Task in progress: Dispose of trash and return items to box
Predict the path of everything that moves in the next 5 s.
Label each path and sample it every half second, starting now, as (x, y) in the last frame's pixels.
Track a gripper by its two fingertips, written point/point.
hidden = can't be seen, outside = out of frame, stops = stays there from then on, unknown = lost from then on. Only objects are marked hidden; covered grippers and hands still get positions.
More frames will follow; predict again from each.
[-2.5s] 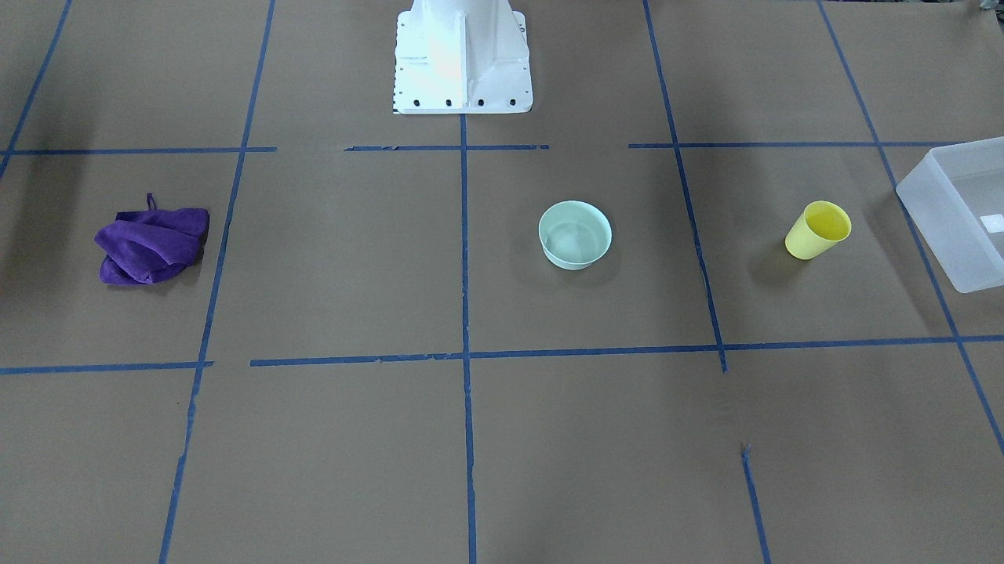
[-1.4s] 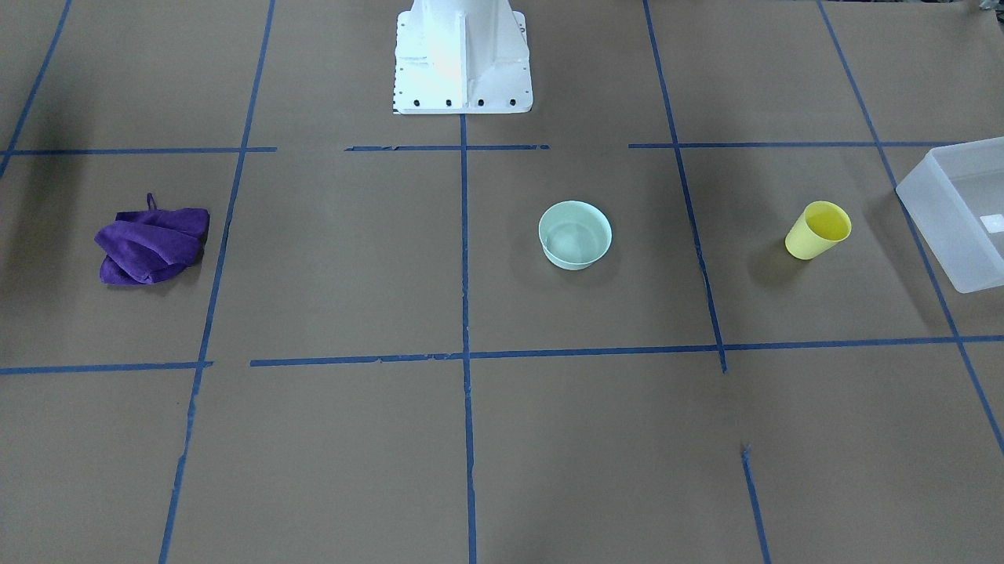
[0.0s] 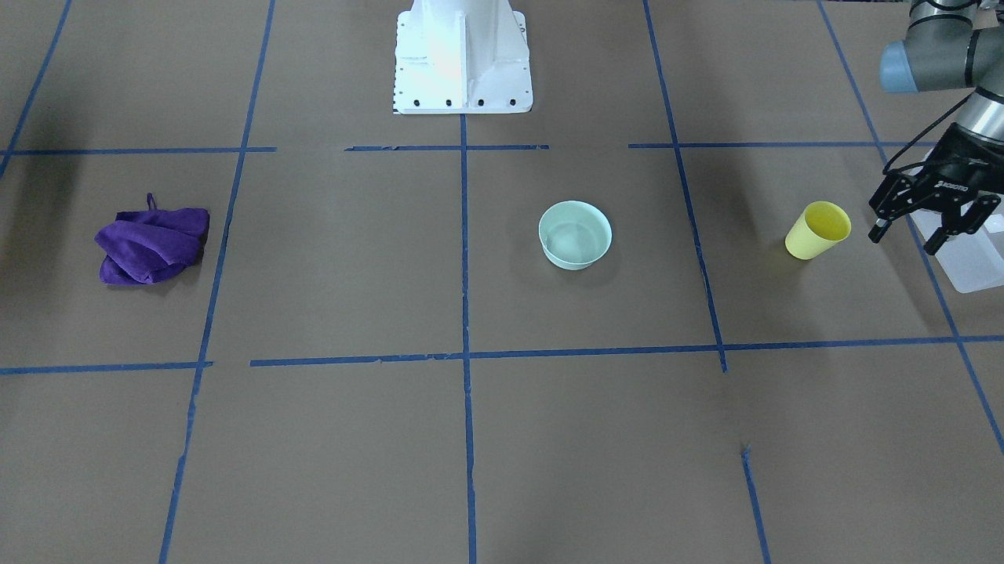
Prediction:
yellow cup: (817, 230) (817, 230) (816, 228) (824, 211) (894, 192) (981, 190) hidden hidden (976, 183) (973, 189) (976, 193)
robot's left gripper: (926, 252)/(872, 240) (878, 232)/(840, 225) (854, 228)/(837, 224) (839, 216)/(838, 216) (928, 191)/(926, 190) outside outside outside (1001, 185)/(999, 184) outside/(982, 187) outside/(992, 224)
robot's right gripper: outside outside outside outside outside outside outside outside outside outside (17, 235)/outside

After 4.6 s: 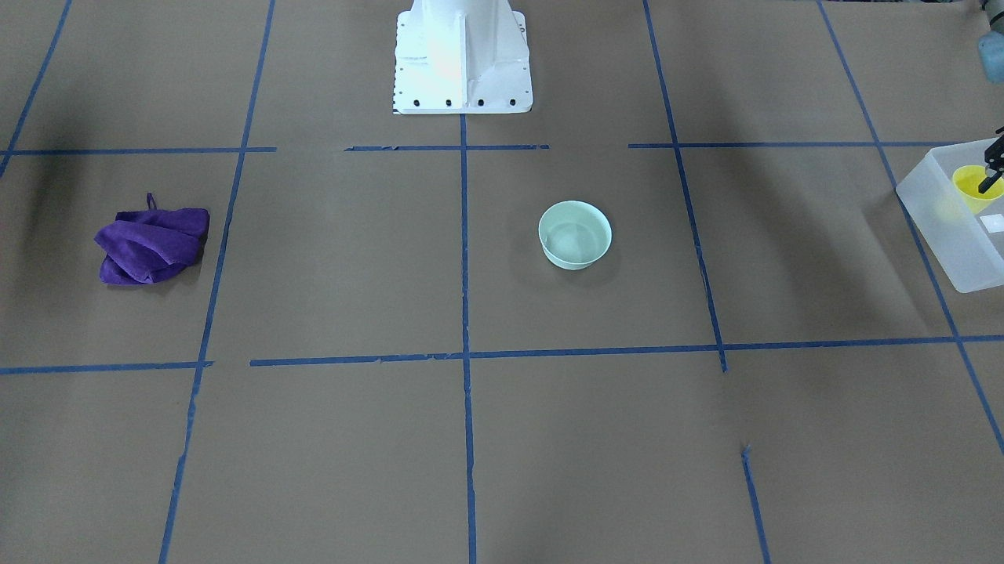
robot's left gripper: outside/(982, 193) outside/(996, 233) outside/(1000, 240) outside/(1001, 240) outside/(1001, 239) outside/(1001, 238) outside/(1001, 238) outside/(1000, 238) outside/(999, 242) (972, 272)/(903, 249) (769, 247)/(724, 241)
robot's right gripper: outside (50, 232)/outside (150, 236)/(96, 253) (190, 230)/(147, 244) (152, 244)/(147, 246) (60, 231)/(54, 233) outside outside outside outside outside

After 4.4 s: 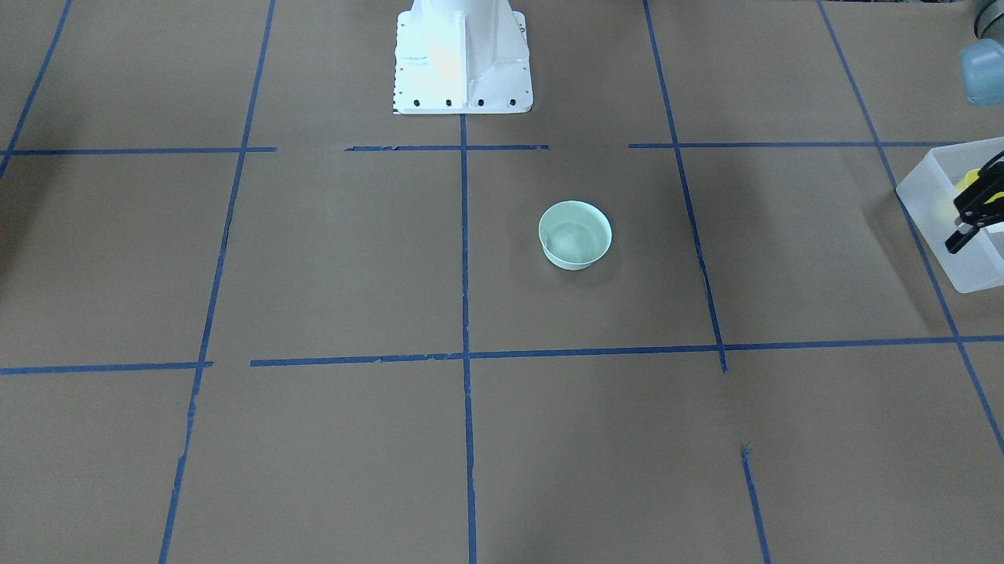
pale green bowl: (574, 235) (574, 235) (574, 235) (576, 233) (581, 226) (594, 219) (722, 217) (922, 208) hidden hidden hidden
robot's left gripper: outside/(949, 251) (824, 251)/(771, 239) (683, 237)/(647, 238) (628, 226)/(596, 229) (607, 228)/(593, 229) (623, 220)/(622, 220) (761, 225)/(759, 225) (980, 216)/(978, 215) outside outside outside

